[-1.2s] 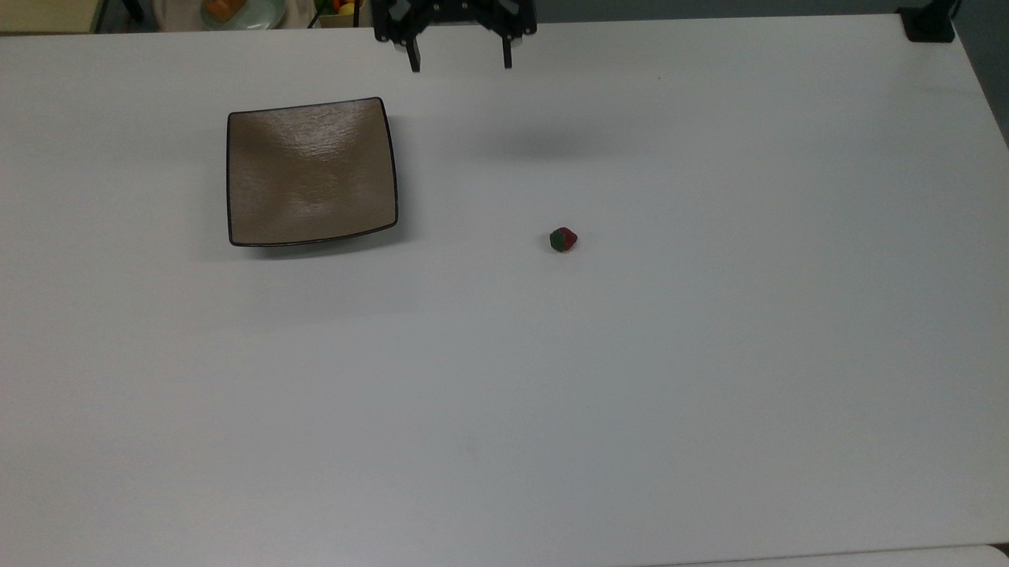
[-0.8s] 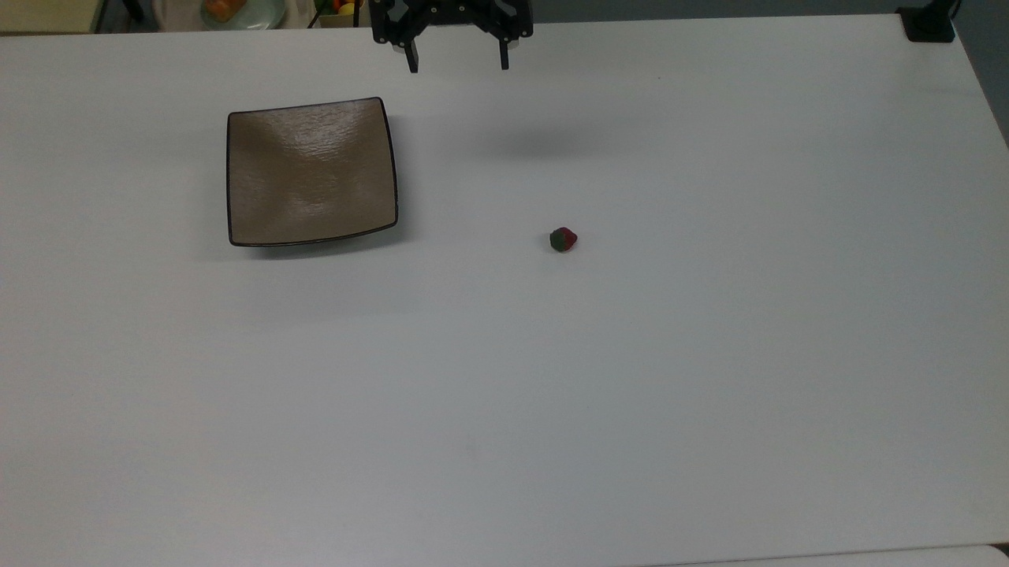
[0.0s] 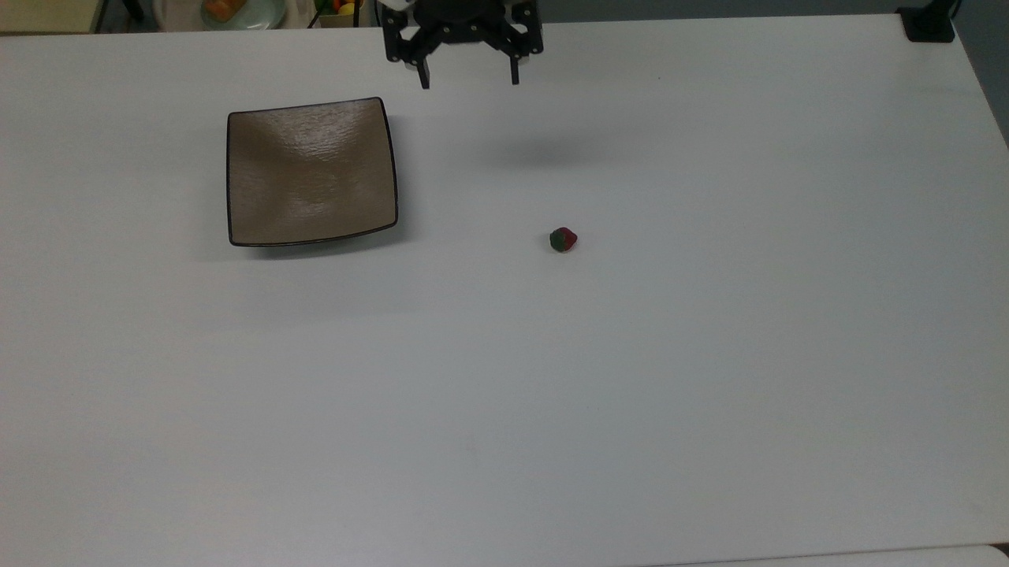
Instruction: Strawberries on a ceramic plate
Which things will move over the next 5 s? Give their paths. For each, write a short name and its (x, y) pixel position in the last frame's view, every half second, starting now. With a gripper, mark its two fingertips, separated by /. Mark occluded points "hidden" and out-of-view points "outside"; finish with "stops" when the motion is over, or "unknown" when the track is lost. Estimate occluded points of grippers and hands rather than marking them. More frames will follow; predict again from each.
red strawberry: (563, 239) (563, 239) (563, 239) (563, 239) (563, 239) (562, 240) (558, 236) (538, 188) (484, 109) (420, 86) (342, 99)
gripper: (431, 84)/(513, 81) (476, 147)/(555, 139) (499, 203)/(569, 186) (512, 222)/(573, 196) (527, 247)/(582, 219) (529, 255)/(579, 229) (544, 251)/(564, 241) (527, 201)/(549, 191) (461, 100)/(488, 92) (402, 93)/(430, 86) (312, 93)/(338, 83)

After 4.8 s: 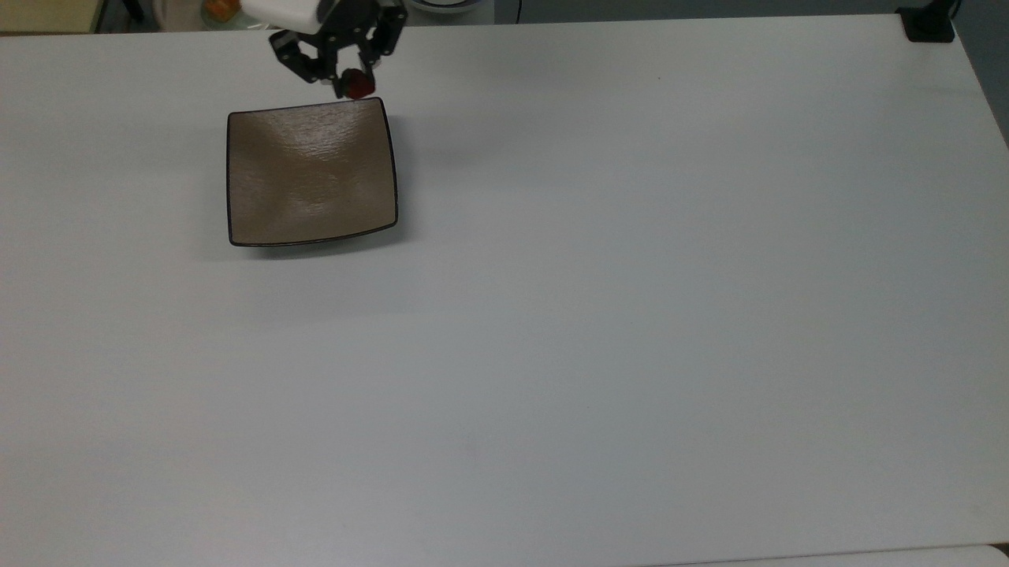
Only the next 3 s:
red strawberry: (358, 83) (318, 121) (326, 178) (332, 193) stops
gripper: (340, 91)/(367, 82) (296, 125)/(321, 115) (311, 187)/(333, 177) (307, 201)/(343, 185) (262, 124)/(340, 109) (325, 30)/(412, 23) (407, 26)/(493, 24)

